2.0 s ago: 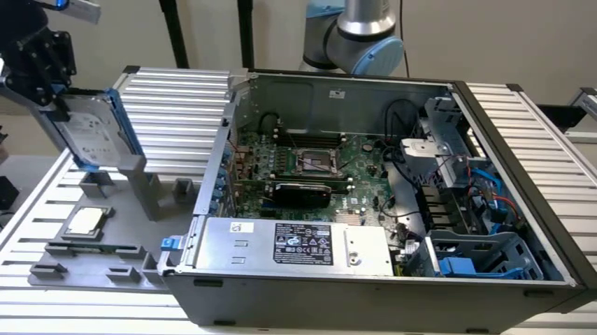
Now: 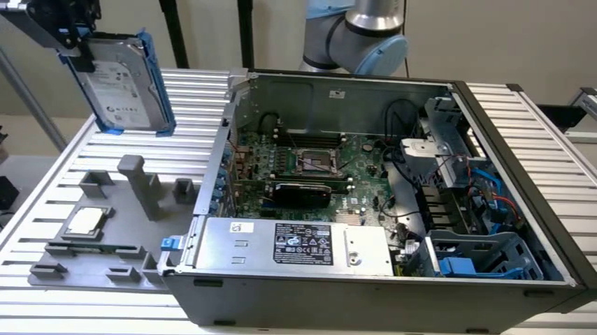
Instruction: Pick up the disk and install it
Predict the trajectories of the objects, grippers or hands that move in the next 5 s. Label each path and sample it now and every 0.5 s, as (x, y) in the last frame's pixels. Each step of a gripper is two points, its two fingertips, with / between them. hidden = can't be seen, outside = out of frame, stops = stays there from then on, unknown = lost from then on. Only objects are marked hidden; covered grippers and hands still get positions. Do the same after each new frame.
hard disk in blue caddy: (121, 85) (130, 73) (142, 63) (158, 54) (175, 53) (193, 52) (211, 51) (229, 54) (248, 57) (267, 60) (285, 62)
gripper: (96, 66)/(96, 66) (107, 51)/(107, 51) (120, 37)/(120, 37) (135, 29)/(135, 29) (152, 27)/(152, 27) (171, 27)/(171, 27) (191, 29)/(191, 29) (210, 31)/(210, 31) (230, 34)/(230, 34) (250, 37)/(250, 37) (270, 40)/(270, 40)

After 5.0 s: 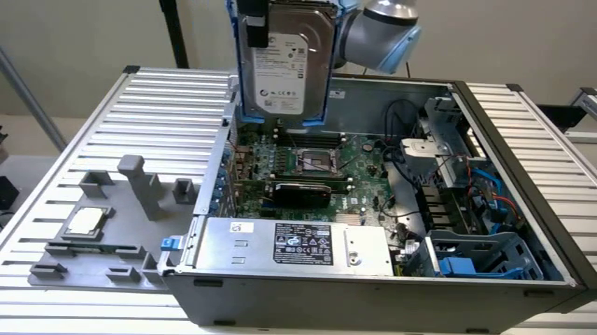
hard disk in blue caddy: (285, 62) (308, 68) (330, 75) (349, 82) (366, 91) (383, 100) (400, 111) (416, 123) (434, 136) (451, 148) (469, 160)
gripper: (270, 40)/(270, 40) (290, 44)/(290, 44) (312, 49)/(312, 49) (330, 56)/(330, 56) (345, 65)/(345, 65) (360, 75)/(360, 75) (375, 86)/(375, 86) (391, 97)/(391, 97) (408, 110)/(408, 110) (426, 122)/(426, 122) (446, 135)/(446, 135)

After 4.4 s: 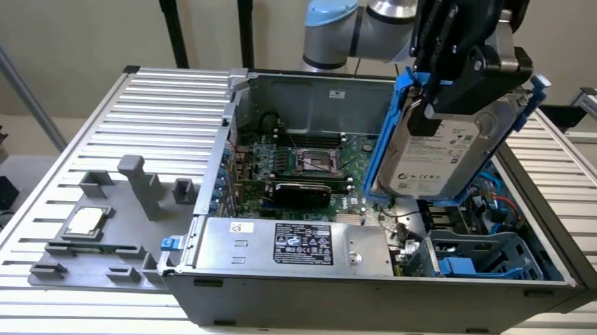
hard disk in blue caddy: (448, 146) (465, 158) (482, 170) (500, 182) (518, 191) (531, 195) (536, 195) (536, 195) (534, 197) (528, 200) (524, 203)
gripper: (423, 120)/(423, 120) (442, 133)/(442, 133) (463, 146)/(463, 146) (487, 158)/(487, 158) (511, 165)/(511, 165) (532, 169)/(532, 169) (533, 169)/(533, 169) (533, 169)/(533, 169) (533, 169)/(533, 169) (524, 170)/(524, 170) (517, 176)/(517, 176)

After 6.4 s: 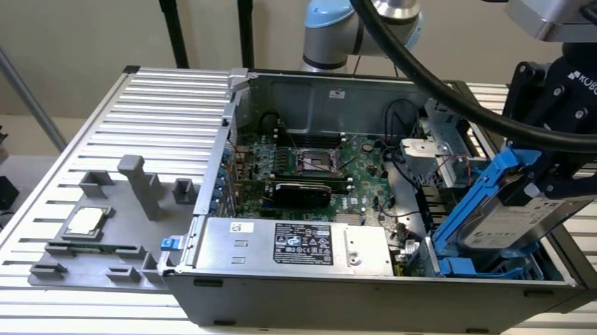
hard disk in blue caddy: (515, 212) (513, 214) (510, 217) (508, 219) (506, 221) (503, 225) (500, 228) (497, 232) (494, 235) (491, 238) (488, 242)
gripper: (510, 186)/(510, 186) (508, 188)/(508, 188) (506, 189)/(506, 189) (503, 190)/(503, 190) (501, 193)/(501, 193) (498, 196)/(498, 196) (495, 200)/(495, 200) (491, 204)/(491, 204) (485, 207)/(485, 207) (481, 211)/(481, 211) (478, 215)/(478, 215)

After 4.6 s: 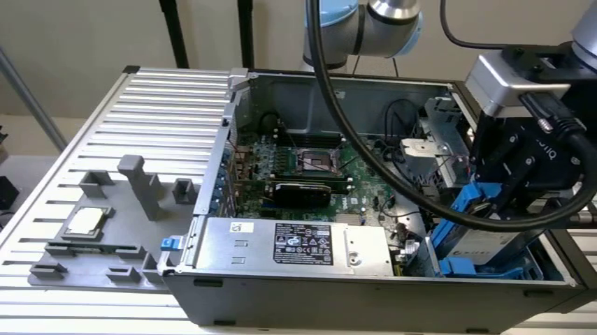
hard disk in blue caddy: (491, 239) (487, 243) (484, 247) (481, 250) (478, 254) (475, 256) (473, 259) (471, 261) stops
gripper: (481, 212)/(481, 212) (477, 216)/(477, 216) (474, 219)/(474, 219) (471, 223)/(471, 223) (469, 227)/(469, 227) (466, 230)/(466, 230) (464, 233)/(464, 233) (463, 234)/(463, 234) (463, 234)/(463, 234) (454, 198)/(487, 263) (459, 196)/(493, 261)

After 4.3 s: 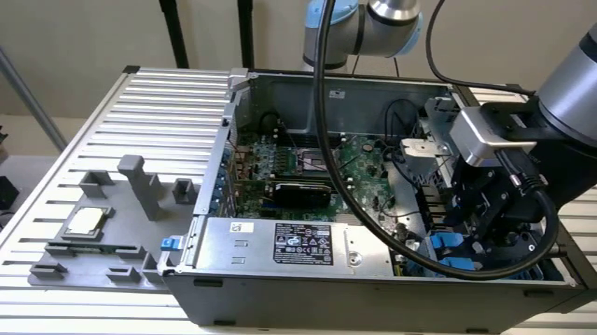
gripper: (454, 198)/(487, 263) (456, 198)/(489, 263) (463, 193)/(499, 259) (473, 229)/(473, 229) (473, 229)/(473, 229) (474, 229)/(474, 229) (473, 229)/(473, 229) (479, 222)/(479, 222) (493, 210)/(493, 210) (517, 203)/(517, 203) (536, 202)/(536, 202)

